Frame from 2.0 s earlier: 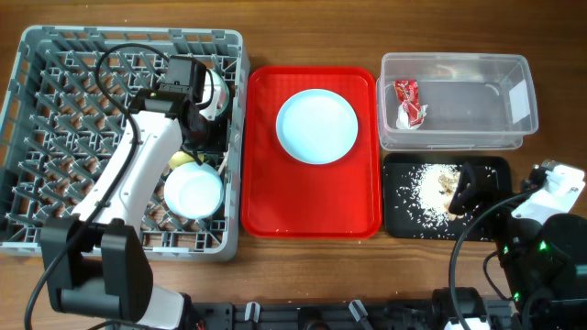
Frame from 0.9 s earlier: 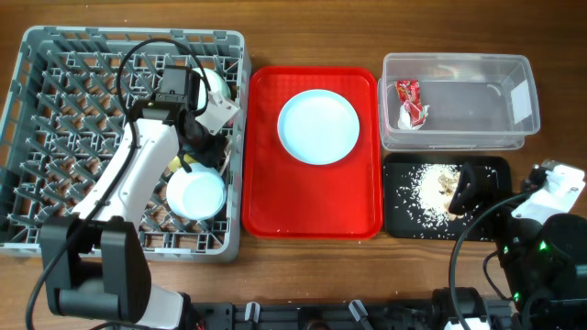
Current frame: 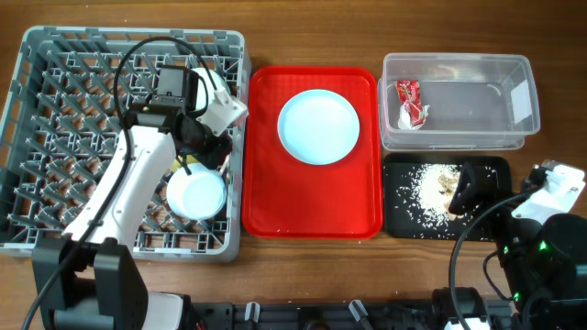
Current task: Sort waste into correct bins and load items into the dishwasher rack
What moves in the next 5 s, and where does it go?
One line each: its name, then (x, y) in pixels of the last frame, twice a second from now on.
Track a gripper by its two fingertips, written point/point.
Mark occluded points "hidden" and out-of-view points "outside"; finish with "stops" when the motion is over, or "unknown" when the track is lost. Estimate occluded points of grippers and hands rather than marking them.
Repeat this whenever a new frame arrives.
light blue plate: (318, 126) (318, 126) (318, 126) (318, 126) (318, 126) (319, 126) (320, 126) (321, 126) (319, 128) (280, 95) (214, 89)
robot's left gripper: (222, 145)/(229, 151) (232, 149)/(237, 154) (216, 147)/(226, 155) (213, 142)/(221, 147) (270, 102)/(275, 104) (302, 123)/(314, 124) (280, 124)/(295, 124) (280, 125)/(292, 125) (286, 126)/(286, 126) (202, 90)/(202, 90) (82, 86)/(82, 86)

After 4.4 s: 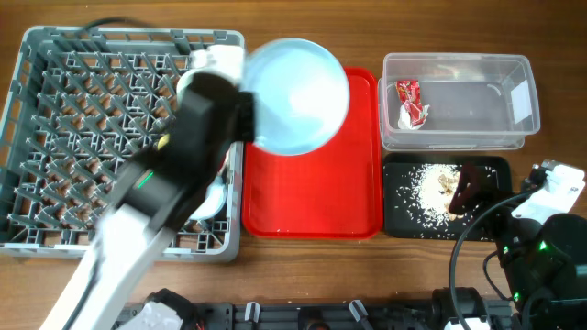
light blue plate: (293, 96) (227, 90) (162, 84) (128, 84) (142, 93) (155, 103) (162, 107) stops
robot's left gripper: (244, 90)/(244, 90) (83, 89)/(83, 89) (109, 60)/(109, 60) (106, 50)/(106, 50) (120, 60)/(120, 60) (143, 74)/(143, 74) (145, 66)/(174, 86) (86, 74)/(142, 75) (146, 92)/(192, 88) (152, 96)/(196, 92) (152, 97)/(196, 92)
robot's right gripper: (466, 167)/(522, 182) (466, 167)/(522, 182) (466, 167)/(522, 182) (466, 167)/(522, 182) (466, 167)/(522, 182) (466, 167)/(522, 182) (466, 167)/(522, 182) (466, 167)/(522, 182) (466, 167)/(522, 182) (466, 167)/(522, 182) (464, 151)/(523, 159)

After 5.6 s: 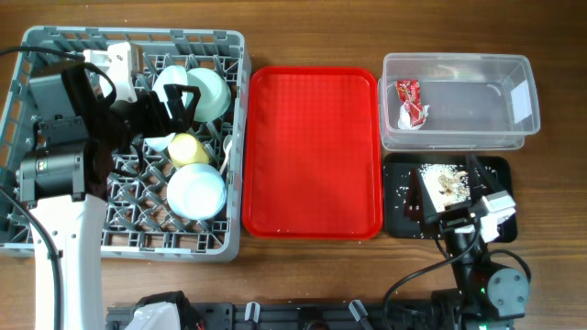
robot's left gripper: (152, 96)/(197, 92) (152, 96)/(197, 92) (152, 96)/(197, 92) (152, 96)/(197, 92) (152, 98)/(197, 93) (136, 157)/(199, 173) (157, 172)/(212, 190) (161, 159)/(213, 173) (167, 166)/(215, 174) (147, 176)/(196, 174) (147, 175)/(196, 174)
robot's right gripper: (415, 168)/(466, 155) (399, 175)/(446, 166) (419, 168)/(468, 167) stops

